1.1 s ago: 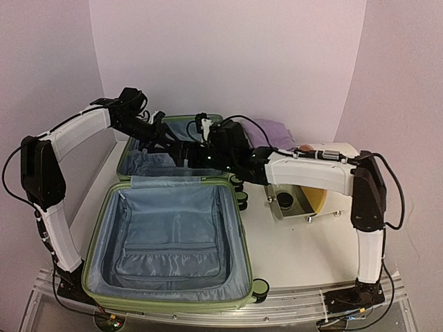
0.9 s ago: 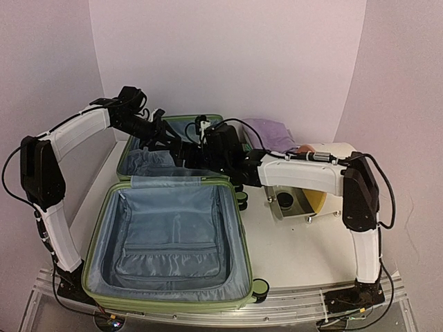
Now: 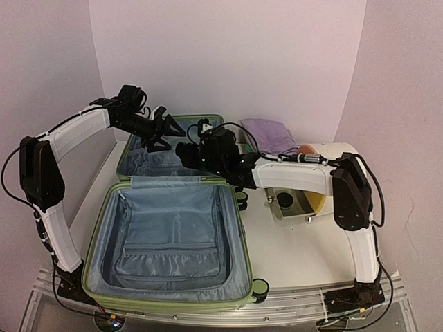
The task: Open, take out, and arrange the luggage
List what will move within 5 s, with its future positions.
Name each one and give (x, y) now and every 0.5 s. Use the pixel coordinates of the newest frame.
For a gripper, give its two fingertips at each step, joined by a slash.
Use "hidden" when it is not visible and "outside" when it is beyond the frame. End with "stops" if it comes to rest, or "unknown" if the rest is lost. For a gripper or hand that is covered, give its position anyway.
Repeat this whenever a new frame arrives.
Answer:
small black round jar: (183, 151) (244, 167) hidden hidden hidden hidden hidden hidden hidden (284, 193) hidden
robot's left gripper: (171, 148)/(184, 135) (166, 139)/(183, 129) (166, 143)/(183, 132) (165, 140)/(182, 130) (164, 139)/(181, 129) (165, 138)/(182, 129) stops
robot's right gripper: (181, 152)/(188, 153) (249, 167)/(253, 174) (281, 178)/(281, 186) (282, 178)/(281, 185) (283, 174)/(281, 190) (272, 148)/(276, 165) (229, 149)/(257, 153) (259, 208)/(267, 183) (265, 205)/(267, 192) (260, 195)/(264, 177) (273, 204)/(274, 187)

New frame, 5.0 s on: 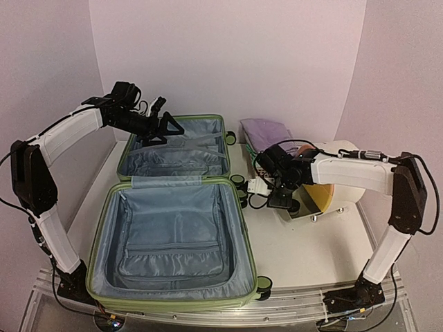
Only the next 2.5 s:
round cream drawer organizer: (325, 179) (327, 178) (330, 178) (336, 178) (340, 178) (343, 178)
robot's left gripper: (166, 142)/(183, 132) (167, 142)/(183, 132) (167, 142)/(183, 133) (167, 142)/(183, 133) (167, 142)/(183, 133) (131, 140)/(150, 138)
robot's right gripper: (273, 204)/(274, 187) (278, 209)/(278, 193) (290, 198)/(290, 183) (299, 190)/(302, 176) (305, 182)/(311, 168) (272, 158)/(291, 141)

